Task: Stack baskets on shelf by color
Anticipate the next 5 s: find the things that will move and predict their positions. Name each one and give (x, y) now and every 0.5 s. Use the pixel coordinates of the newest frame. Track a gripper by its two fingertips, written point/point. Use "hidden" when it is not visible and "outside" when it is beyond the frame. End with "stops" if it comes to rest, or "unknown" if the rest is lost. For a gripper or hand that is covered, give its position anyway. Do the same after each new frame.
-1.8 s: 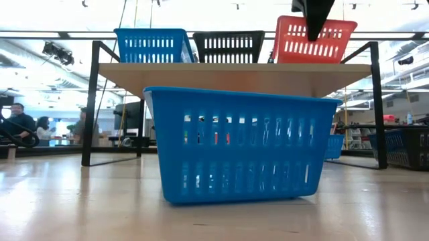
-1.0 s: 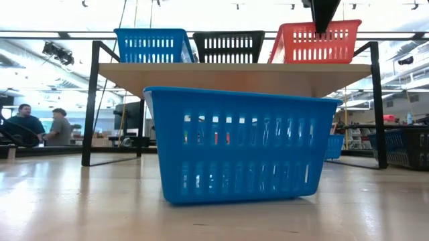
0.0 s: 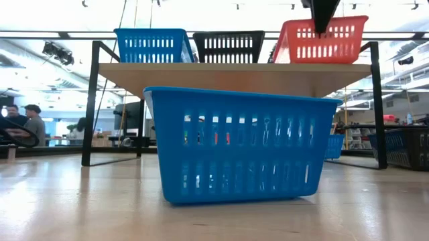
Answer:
red plastic basket: (320, 42) (312, 47) stops
robot's right gripper: (321, 42)/(320, 45) (310, 48)/(309, 51) (306, 48)/(306, 51) (306, 48)/(305, 51) (311, 46)/(309, 51) (311, 46)/(309, 51) (308, 41)/(307, 46) (298, 18)/(299, 28) (299, 9)/(301, 22) (302, 7)/(304, 20) (304, 6)/(306, 19)

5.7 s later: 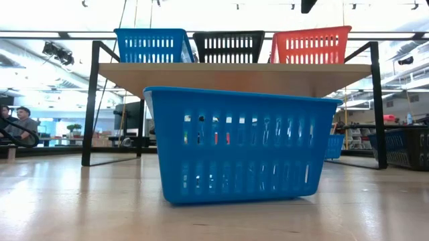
blue plastic basket: (240, 144) (240, 144) (240, 144) (240, 144) (241, 143) (244, 140) (247, 137) (245, 135) (224, 139) (212, 143) (210, 143)
robot's right gripper: (305, 5)/(307, 18) outside/(310, 13) outside outside outside/(306, 20) outside/(350, 2) (344, 115)/(299, 111) (290, 195)/(270, 182) (225, 140)/(221, 139) (252, 138)/(230, 138) (261, 158)/(245, 154)

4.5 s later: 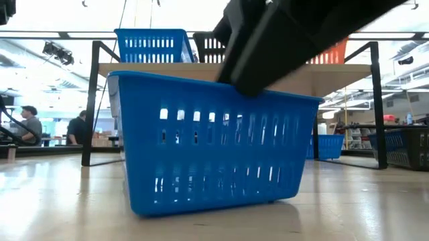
blue plastic basket: (212, 143) (210, 143) (124, 70) (130, 4) (162, 7) hidden (168, 0) (169, 0) (167, 10) (163, 26) (159, 42)
robot's right gripper: (252, 138)/(230, 138) (261, 158)/(245, 154) (194, 70)/(192, 71) outside outside outside outside outside outside (162, 7)/(164, 8) (154, 8)/(160, 11)

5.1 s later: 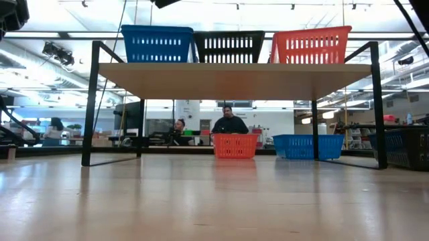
red plastic basket: hidden hidden hidden hidden hidden hidden hidden hidden (16, 66) (39, 13) hidden
robot's right gripper: (152, 6)/(159, 10) outside outside outside/(240, 7) (307, 19)/(290, 45) (304, 8)/(287, 38) (307, 1)/(290, 34) (301, 6)/(285, 37) (334, 16)/(308, 46) (348, 42)/(322, 62) outside

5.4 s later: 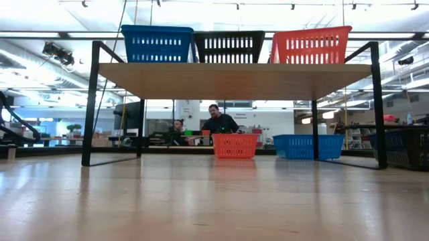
red plastic basket: hidden hidden hidden hidden hidden hidden hidden hidden (289, 8) (302, 24) (307, 39)
robot's right gripper: outside outside outside outside outside outside outside outside outside (301, 30)/(301, 30) (305, 27)/(304, 28)

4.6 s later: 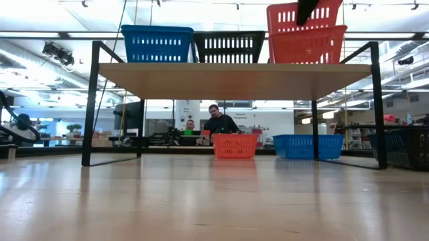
red plastic basket: (304, 27) (307, 42) (308, 45) (309, 44) (307, 44) (304, 42) (307, 41) stops
robot's right gripper: (301, 30)/(301, 31) (306, 26)/(304, 27) (330, 62)/(324, 60) (339, 61)/(334, 60) (333, 59)/(327, 57) (333, 58)/(327, 56) (338, 60)/(334, 59) (310, 4)/(308, 7) outside outside outside

